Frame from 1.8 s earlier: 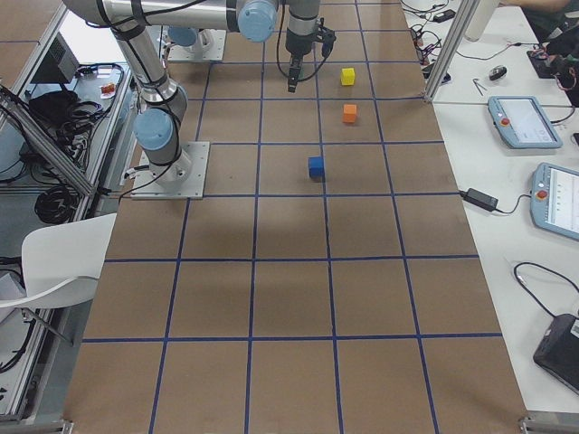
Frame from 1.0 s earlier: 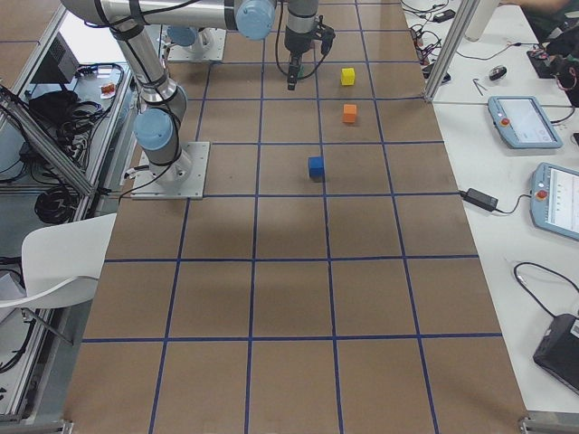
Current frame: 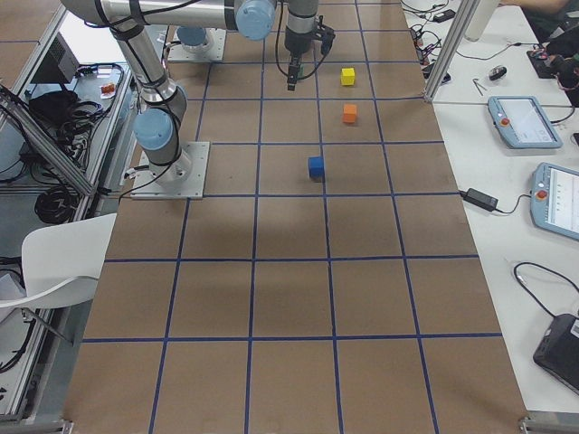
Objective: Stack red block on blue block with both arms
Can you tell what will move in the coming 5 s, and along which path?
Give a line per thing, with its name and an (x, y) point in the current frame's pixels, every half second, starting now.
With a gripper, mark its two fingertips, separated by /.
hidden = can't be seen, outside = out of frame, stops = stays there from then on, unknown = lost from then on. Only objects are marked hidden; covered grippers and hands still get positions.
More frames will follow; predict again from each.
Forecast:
robot's left gripper: (312, 17)/(310, 28) (311, 30)/(309, 41) (311, 35)/(309, 45) (317, 32)/(316, 38) (327, 39)/(326, 46) (323, 73)/(324, 80) (319, 88)/(320, 96) (321, 81)/(322, 94) (324, 41)/(322, 53) outside outside
robot's right gripper: (295, 72)/(291, 90) (294, 72)/(291, 90) (294, 73)/(291, 91) (294, 73)/(291, 91) (294, 73)/(291, 91) (295, 73)/(292, 91) (299, 74)/(297, 92) (300, 76)/(297, 94) (304, 80)/(301, 99) (313, 81)/(312, 99) (319, 75)/(321, 92)

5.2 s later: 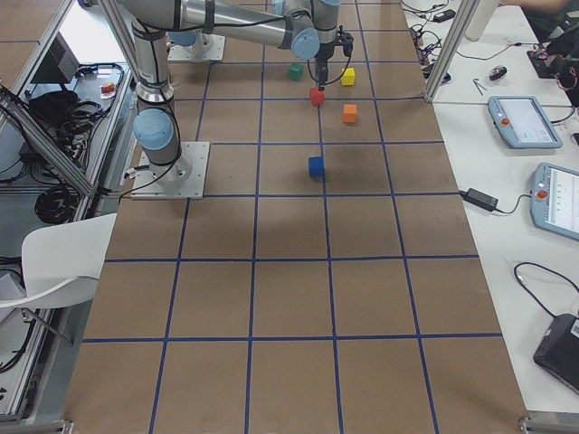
red block: (317, 96) (317, 96) (317, 96) (317, 96) (317, 95) (318, 94) (320, 88) (320, 102) (318, 122) (316, 137) (316, 147)
robot's right gripper: (319, 75)/(321, 91) (317, 78)/(320, 93) (315, 84)/(318, 98) (312, 86)/(315, 101) (311, 90)/(314, 102) (313, 89)/(315, 98) (315, 83)/(316, 92) (316, 92)/(317, 102) (313, 115)/(314, 127) (310, 133)/(312, 145) (309, 142)/(312, 154)

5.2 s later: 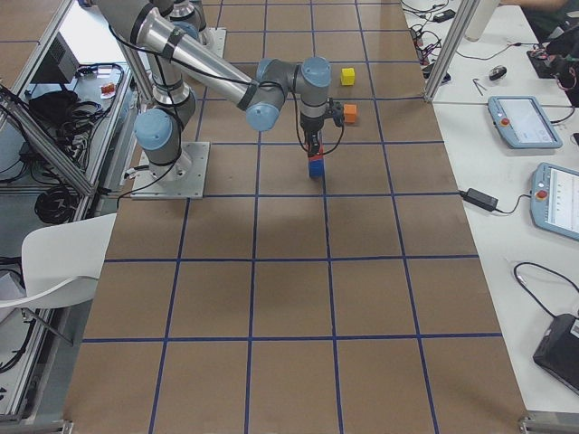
robot's right gripper: (309, 145)/(312, 156) (311, 149)/(314, 160) (311, 150)/(313, 162) (312, 151)/(314, 163) (312, 152)/(313, 163) (311, 146)/(314, 165) (314, 134)/(317, 154) (313, 97)/(311, 117) (306, 74)/(305, 92) (305, 71)/(303, 88) (303, 70)/(302, 88)

